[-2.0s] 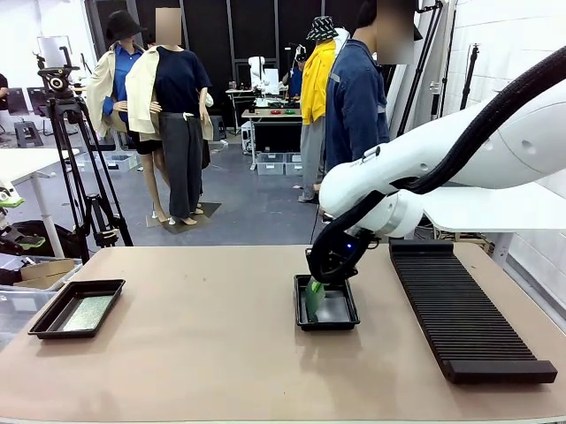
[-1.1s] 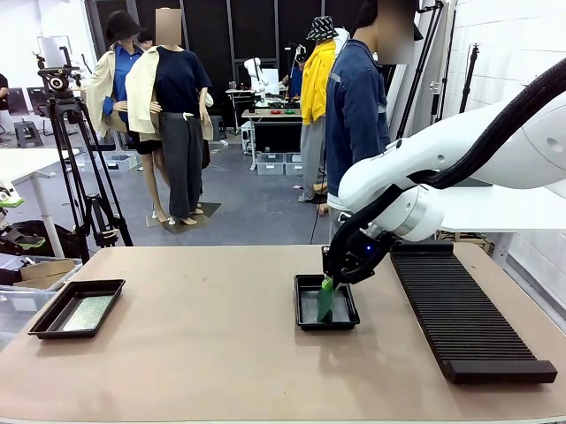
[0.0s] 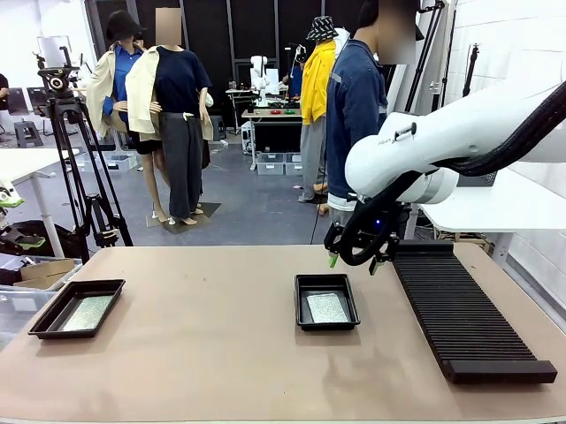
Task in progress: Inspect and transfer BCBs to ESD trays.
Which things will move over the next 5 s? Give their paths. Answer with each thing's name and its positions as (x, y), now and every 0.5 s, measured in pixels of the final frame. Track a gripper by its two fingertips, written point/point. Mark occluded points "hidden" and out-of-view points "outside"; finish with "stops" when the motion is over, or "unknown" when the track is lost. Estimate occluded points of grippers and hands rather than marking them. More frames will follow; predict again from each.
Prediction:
robot's left gripper: (20, 206)/(40, 242) (20, 206)/(40, 242) (20, 206)/(40, 242) (20, 206)/(40, 242) (23, 204)/(42, 240) (62, 184)/(76, 221) (124, 177)/(121, 213) (180, 182)/(163, 212) (225, 202)/(198, 225) (263, 224)/(228, 238) (282, 243)/(245, 252)
robot's right gripper: (370, 272)/(333, 264) (371, 272)/(334, 265) (371, 272)/(334, 265) (371, 272)/(334, 265) (373, 271)/(336, 263) (400, 260)/(366, 245) (429, 254)/(403, 228) (457, 267)/(438, 236) (468, 268)/(457, 235) (470, 266)/(464, 231) (470, 264)/(470, 230)

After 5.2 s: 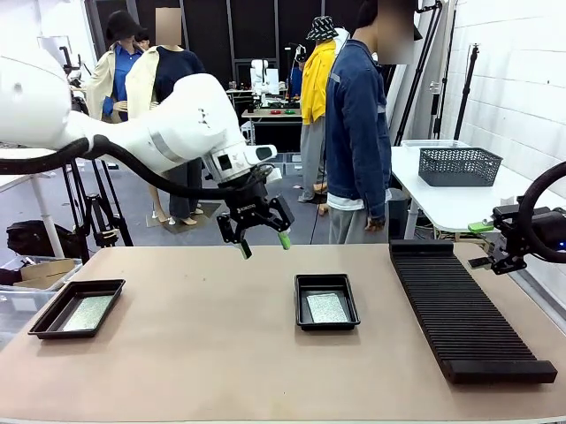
robot's left gripper: (288, 248)/(251, 257) (305, 258)/(268, 267) (315, 265)/(279, 276) (314, 284)/(279, 293) (316, 296)/(281, 305) (318, 293)/(283, 303) (318, 294)/(283, 303) (317, 293)/(283, 303) (314, 295)/(283, 304) (310, 301)/(290, 306) (301, 303)/(298, 303)

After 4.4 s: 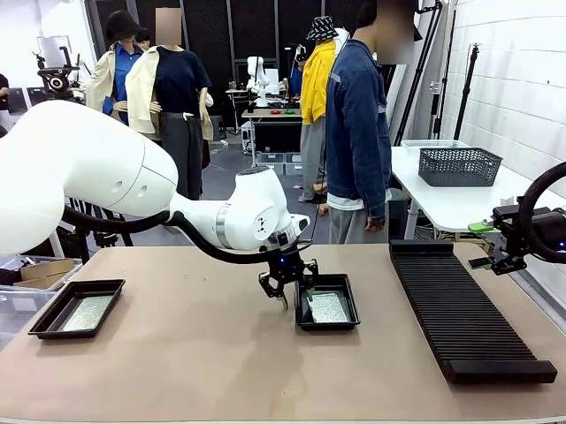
green circuit board: (327, 308) (326, 308) (325, 307) (324, 308) (309, 310) (277, 316) (251, 316) (226, 316) (203, 317) (177, 316) (170, 316)
black ESD tray: (325, 302) (324, 302) (324, 301) (322, 301) (308, 303) (274, 309) (248, 310) (222, 310) (198, 310) (171, 309) (164, 309)
robot's left gripper: (312, 300)/(288, 306) (303, 302)/(296, 304) (301, 303)/(300, 303) (301, 303)/(300, 303) (286, 303)/(285, 303) (254, 308)/(253, 308) (228, 308)/(228, 309) (202, 308)/(201, 308) (173, 312)/(172, 312) (150, 310)/(149, 310) (140, 310)/(139, 311)

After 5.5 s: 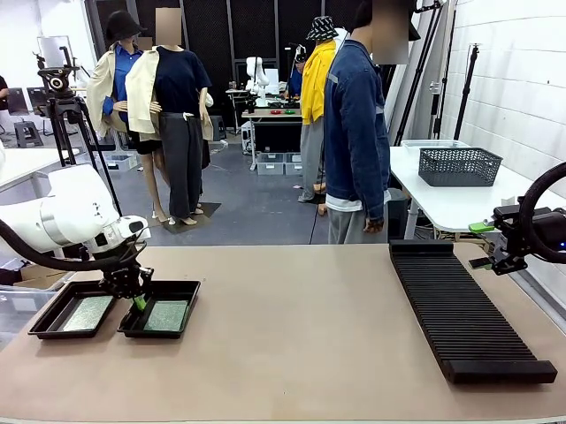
robot's left gripper: (139, 309)/(138, 309) (146, 300)/(134, 303) (149, 280)/(121, 285) (150, 276)/(115, 284) (151, 276)/(116, 284) (151, 276)/(116, 284) (151, 276)/(116, 284) (127, 251)/(99, 267) (59, 214)/(58, 243) (19, 213)/(36, 245) (35, 214)/(52, 249)

